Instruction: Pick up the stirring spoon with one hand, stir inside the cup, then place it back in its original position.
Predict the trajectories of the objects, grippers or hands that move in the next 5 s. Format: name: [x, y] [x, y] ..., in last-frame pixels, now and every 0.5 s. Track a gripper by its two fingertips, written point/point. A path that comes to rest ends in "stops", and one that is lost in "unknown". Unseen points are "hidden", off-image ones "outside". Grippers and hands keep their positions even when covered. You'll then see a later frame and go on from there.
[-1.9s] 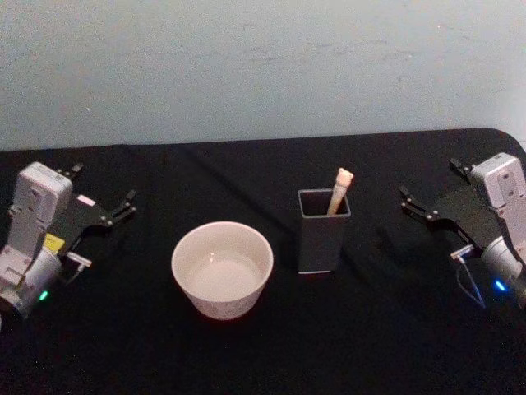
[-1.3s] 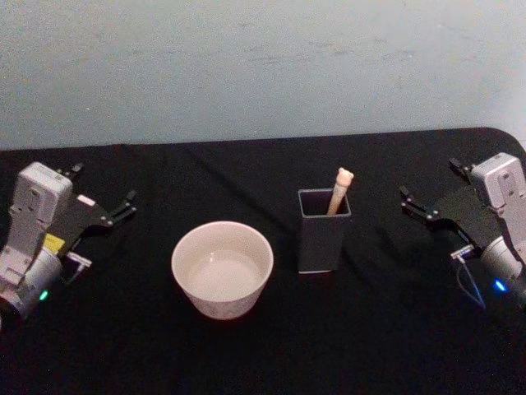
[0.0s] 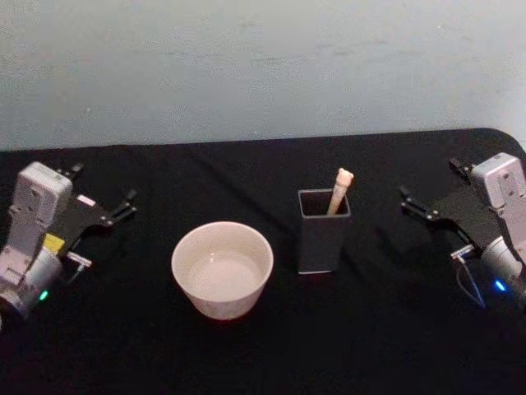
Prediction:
metal spoon with cream handle: [332, 213] [332, 213] [332, 213] [332, 213] [332, 213] [332, 213] [332, 213] [332, 213] [331, 203] [331, 184] [339, 145]
robot's right gripper: [406, 191]/[454, 165] [406, 183]/[453, 158] [373, 199]/[414, 175] [341, 202]/[378, 179] [321, 192]/[357, 170] [319, 192]/[356, 170] [325, 188]/[350, 173] [335, 183]/[344, 178] [334, 181]/[342, 176] [338, 149]/[347, 142] [350, 108]/[359, 101]

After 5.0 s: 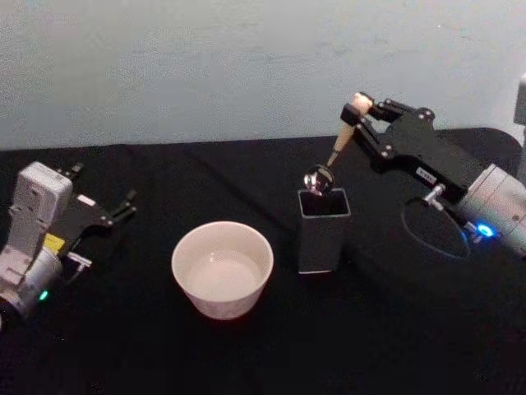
metal spoon with cream handle: [339, 145] [301, 148] [270, 178] [239, 207] [221, 226] [223, 230] [224, 234] [219, 237] [214, 241] [212, 244] [225, 245]
robot's right gripper: [350, 108]/[359, 101] [306, 116]/[314, 106] [253, 154]/[260, 143] [227, 184]/[233, 172] [213, 208]/[218, 196] [212, 212]/[218, 201] [224, 208]/[230, 197] [240, 217]/[246, 205] [222, 233]/[227, 221] [203, 214]/[209, 202] [217, 199]/[224, 188]

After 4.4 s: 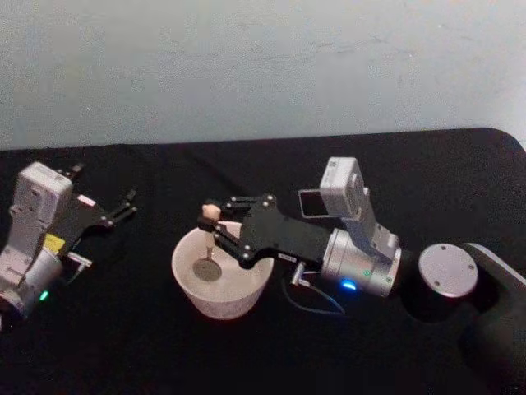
metal spoon with cream handle: [210, 244] [223, 245] [236, 246] [249, 248] [229, 249] [215, 246] [228, 228] [245, 230] [227, 248] [212, 256] [215, 235]
robot's right gripper: [203, 219]/[209, 207] [215, 200]/[221, 189] [239, 197]/[245, 187] [245, 222]/[251, 211] [223, 236]/[228, 225] [207, 219]/[214, 207] [222, 199]/[229, 189] [240, 204]/[247, 194] [230, 232]/[237, 220] [202, 232]/[208, 221] [209, 204]/[216, 194]

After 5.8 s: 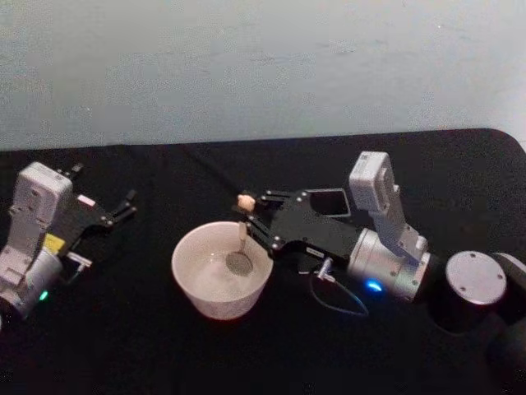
metal spoon with cream handle: [242, 236] [229, 241] [216, 246] [218, 240] [229, 226] [246, 203] [272, 166] [321, 157] [329, 173] [328, 194] [326, 216]
robot's right gripper: [238, 209]/[245, 199] [229, 238]/[235, 227] [203, 232]/[209, 221] [218, 208]/[225, 198] [225, 203]/[232, 193] [240, 175]/[248, 164] [274, 137]/[282, 126] [329, 123]/[337, 112] [348, 138]/[356, 128] [334, 170]/[342, 160] [324, 187]/[331, 178]

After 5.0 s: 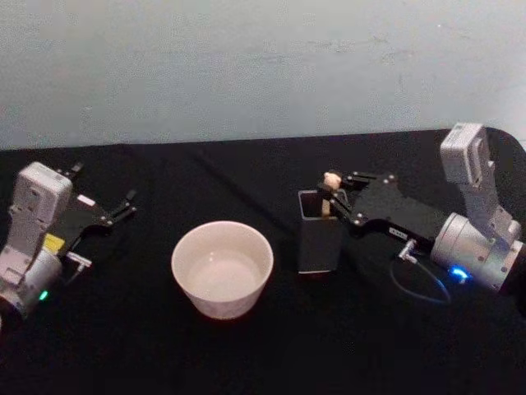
robot's right gripper: [324, 187]/[331, 178] [322, 193]/[330, 185] [318, 196]/[332, 180] [310, 205]/[339, 171] [311, 197]/[345, 159] [372, 107]/[420, 83] [379, 175]/[425, 159] [366, 204]/[410, 187] stops

